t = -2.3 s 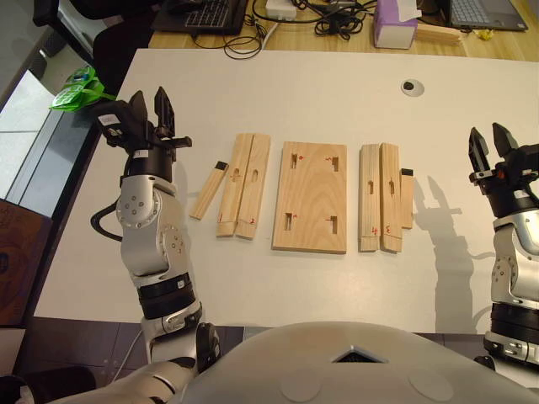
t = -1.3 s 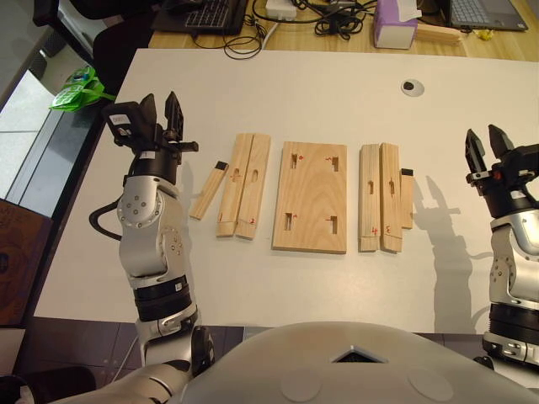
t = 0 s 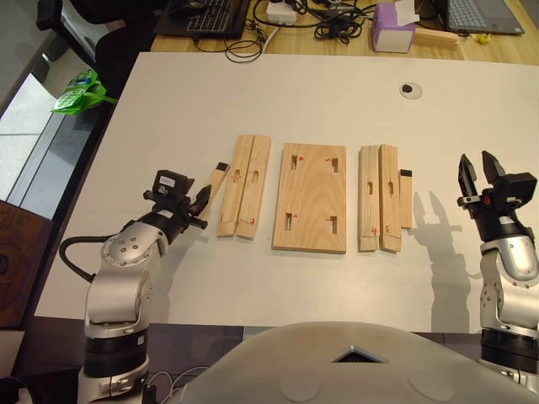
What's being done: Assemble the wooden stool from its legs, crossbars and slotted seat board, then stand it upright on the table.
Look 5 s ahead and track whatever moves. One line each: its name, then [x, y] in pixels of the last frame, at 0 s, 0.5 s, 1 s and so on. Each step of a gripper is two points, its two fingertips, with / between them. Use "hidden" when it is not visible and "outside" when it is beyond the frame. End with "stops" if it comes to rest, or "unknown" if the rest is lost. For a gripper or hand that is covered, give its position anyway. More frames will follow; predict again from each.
short wooden crossbar with black tip: [209, 191] [210, 192] [211, 193] [212, 194] [214, 193] [200, 151] [239, 57] [300, 39] [302, 67] [302, 76] [304, 79]
left gripper: [194, 179]/[211, 185] [196, 185]/[213, 191] [199, 191]/[214, 196] [201, 197]/[216, 202] [204, 196]/[218, 201] [189, 160]/[206, 164] [223, 69]/[244, 79] [283, 50]/[303, 61] [286, 75]/[303, 86] [287, 83]/[303, 93] [290, 84]/[306, 93]
right gripper: [463, 154]/[483, 151] [461, 150]/[481, 147] [458, 147]/[478, 143] [456, 143]/[475, 139] [456, 140]/[475, 136] [478, 119]/[500, 115] [446, 67]/[459, 63] [364, 50]/[376, 45] [333, 115]/[333, 98] [323, 117]/[320, 97] [315, 99]/[311, 79]

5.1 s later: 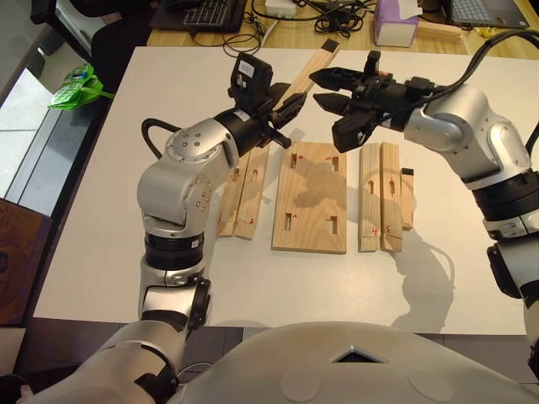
short wooden crossbar with black tip: [305, 79] [342, 62] [379, 45] [416, 29] [426, 118] [396, 151] [376, 144] [381, 159] [380, 166] stops
left gripper: [291, 84]/[307, 93] [284, 58]/[309, 74] [277, 32]/[312, 54] [269, 6]/[315, 35] [239, 54]/[279, 67] [249, 91]/[284, 104] [256, 93]/[290, 106] [258, 94]/[292, 108] [259, 95]/[292, 108] [259, 95]/[292, 109] [254, 102]/[286, 114]
right gripper: [313, 96]/[309, 76] [338, 75]/[337, 54] [362, 54]/[365, 33] [387, 33]/[393, 12] [419, 106]/[435, 106] [390, 140]/[405, 142] [371, 132]/[384, 136] [377, 148]/[390, 150] [376, 156]/[390, 159] [376, 157]/[389, 160] [382, 138]/[408, 137]

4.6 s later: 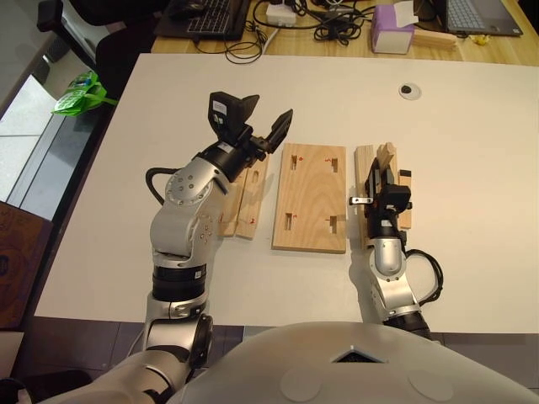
short wooden crossbar with black tip: [379, 167] [378, 167] [378, 167] [378, 167] [378, 166] [379, 166] [379, 166] [377, 165] [381, 155] [392, 129] [362, 120]
wooden leg marked 4: [368, 198] [369, 197] [369, 197] [369, 197] [369, 196] [370, 195] [370, 195] [370, 194] [371, 182] [374, 157] [344, 147]
wooden leg marked 3: [391, 197] [391, 197] [391, 197] [391, 197] [391, 197] [391, 197] [391, 197] [393, 197] [399, 196] stops
left gripper: [259, 95]/[292, 109] [252, 104]/[284, 115] [247, 108]/[280, 118] [245, 110]/[278, 118] [245, 112]/[278, 120] [243, 116]/[275, 123] [238, 121]/[270, 127] [237, 124]/[269, 129] [238, 122]/[270, 128] [238, 122]/[270, 128] [261, 108]/[285, 107]
right gripper: [376, 157]/[389, 160] [384, 133]/[413, 132] [375, 88]/[413, 80] [357, 43]/[400, 29] [358, 67]/[396, 55] [376, 99]/[412, 89] [381, 143]/[416, 130] [362, 175]/[384, 168] [375, 152]/[389, 152] [385, 127]/[400, 129] [354, 118]/[371, 119]

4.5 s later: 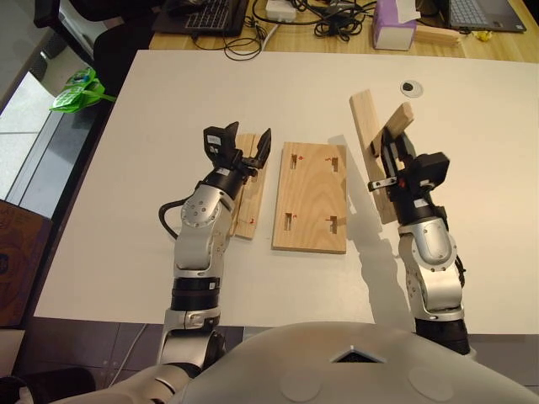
short wooden crossbar with black tip: [392, 129] [362, 120] [333, 110] [325, 110] [326, 106] [339, 108] [280, 64] [294, 134] [294, 132] [299, 130] [304, 151]
wooden leg marked 4: [374, 157] [344, 147] [313, 137] [306, 136] [303, 128] [313, 127] [248, 79] [248, 139] [244, 133] [250, 131] [255, 152]
slotted wooden seat board: [312, 197] [312, 197] [312, 197] [312, 197] [312, 197] [312, 197] [312, 197] [312, 197] [312, 197] [318, 197] [329, 197]
left gripper: [238, 122]/[270, 128] [261, 108]/[285, 107] [284, 93]/[299, 85] [288, 88]/[302, 78] [286, 83]/[297, 76] [298, 82]/[312, 72] [221, 40]/[232, 30] [221, 100]/[243, 93] [217, 93]/[240, 88] [226, 92]/[247, 86] [233, 113]/[254, 109]
right gripper: [385, 127]/[400, 129] [354, 118]/[371, 119] [323, 110]/[343, 109] [314, 110]/[335, 110] [315, 106]/[337, 107] [310, 114]/[350, 109] [345, 181]/[387, 144] [440, 119]/[509, 93] [441, 103]/[513, 77] [429, 107]/[497, 80] [426, 110]/[493, 83]

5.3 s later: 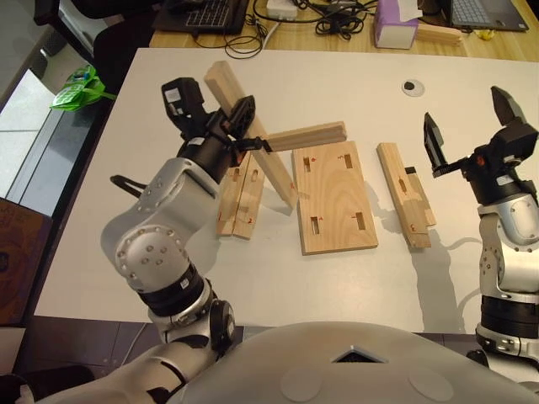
short wooden crossbar with black tip: [304, 137] [327, 162] [338, 176] [332, 127] [329, 106] [323, 93] [315, 89] [306, 119] [305, 128] [309, 142] [316, 157]
wooden leg marked 4: [255, 141] [281, 158] [296, 167] [282, 122] [276, 106] [269, 98] [262, 97] [257, 127] [257, 134] [259, 139] [266, 146]
slotted wooden seat board: [332, 197] [332, 201] [327, 202] [319, 200] [318, 200] [318, 189] [317, 178] [314, 175] [312, 175] [313, 176] [319, 178]
left gripper: [232, 102]/[253, 96] [269, 116]/[289, 114] [293, 121]/[312, 122] [273, 66]/[294, 64] [261, 47]/[283, 42] [248, 38]/[271, 32] [236, 39]/[259, 31] [231, 77]/[252, 70] [234, 87]/[253, 81] [237, 98]/[257, 91] [248, 109]/[268, 104]
right gripper: [427, 112]/[493, 86] [424, 107]/[490, 86] [410, 114]/[474, 93] [357, 185]/[382, 160] [333, 200]/[338, 189] [327, 186]/[329, 180] [336, 160]/[338, 156] [394, 106]/[397, 102] [413, 92]/[417, 88] [413, 98]/[416, 94] [416, 99]/[419, 95]

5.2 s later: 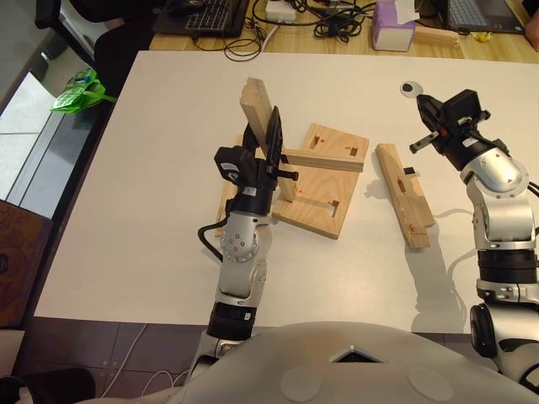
short wooden crossbar with black tip: [321, 160] [323, 163] [323, 162] [316, 138] stops
wooden leg marked 4: [271, 146] [273, 149] [274, 148] [269, 130] [271, 128] [266, 128] stops
slotted wooden seat board: [323, 179] [325, 180] [323, 178] [316, 158] stops
left gripper: [255, 110]/[276, 106] [257, 115]/[278, 111] [258, 114]/[280, 110] [252, 94]/[272, 89] [253, 93]/[274, 88] [244, 112]/[273, 109] [213, 60]/[265, 55] outside [109, 93]/[159, 80] [149, 117]/[194, 120] [179, 130]/[219, 145]
right gripper: [417, 98]/[420, 94] [419, 96]/[422, 92] [418, 94]/[421, 91] [416, 96]/[419, 92] [415, 96]/[419, 92] [407, 105]/[410, 102] [400, 114]/[403, 111] [398, 115]/[402, 112] [405, 155]/[408, 151] [396, 209]/[398, 205] [414, 208]/[416, 205]

